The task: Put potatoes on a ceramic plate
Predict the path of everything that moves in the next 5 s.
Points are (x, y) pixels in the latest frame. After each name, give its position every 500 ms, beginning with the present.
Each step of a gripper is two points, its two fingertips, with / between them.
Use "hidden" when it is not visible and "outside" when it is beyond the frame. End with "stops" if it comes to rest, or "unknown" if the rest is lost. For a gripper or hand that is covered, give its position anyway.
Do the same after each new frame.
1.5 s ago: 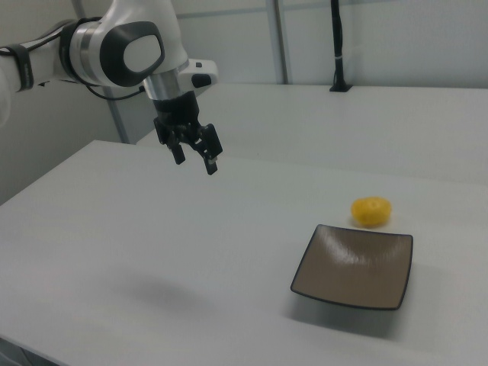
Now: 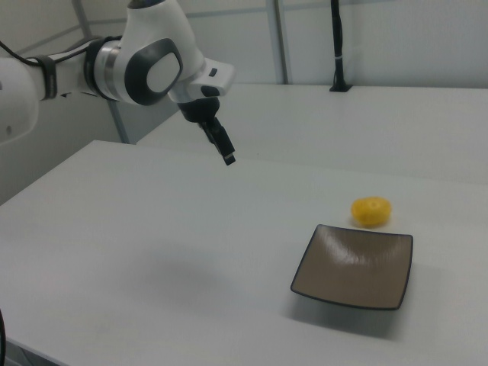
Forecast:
yellow potato: (371, 211) (371, 211) (371, 211) (371, 211) (371, 211) (371, 211) (372, 210) (374, 208) (377, 203) (387, 187) (385, 180)
gripper: (231, 162)/(215, 141) (278, 157)/(273, 128) (321, 175)/(326, 144) (349, 200)/(357, 169) (359, 210)/(363, 180) (359, 212)/(363, 181) (364, 216)/(367, 185) (367, 216)/(369, 190) (368, 214)/(370, 193) (376, 203)/(378, 181) (380, 185)/(380, 162)

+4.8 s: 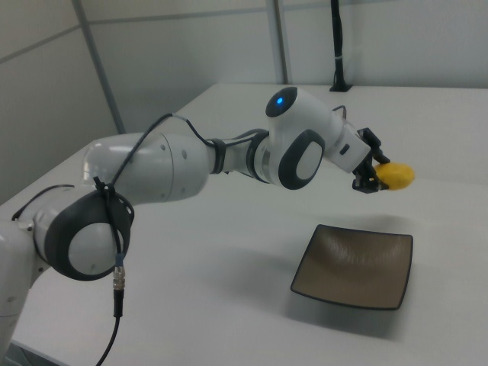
yellow potato: (393, 176) (369, 186) (345, 196) (346, 238) (351, 275) stops
gripper: (385, 187)/(386, 164) (366, 186)/(365, 164) (340, 201)/(338, 180) (328, 220)/(325, 199) (327, 222)/(323, 193) (321, 223)/(310, 196) (273, 201)/(248, 181) (229, 170)/(199, 158) (212, 162)/(180, 153) (205, 163)/(172, 156) (206, 162)/(172, 157)

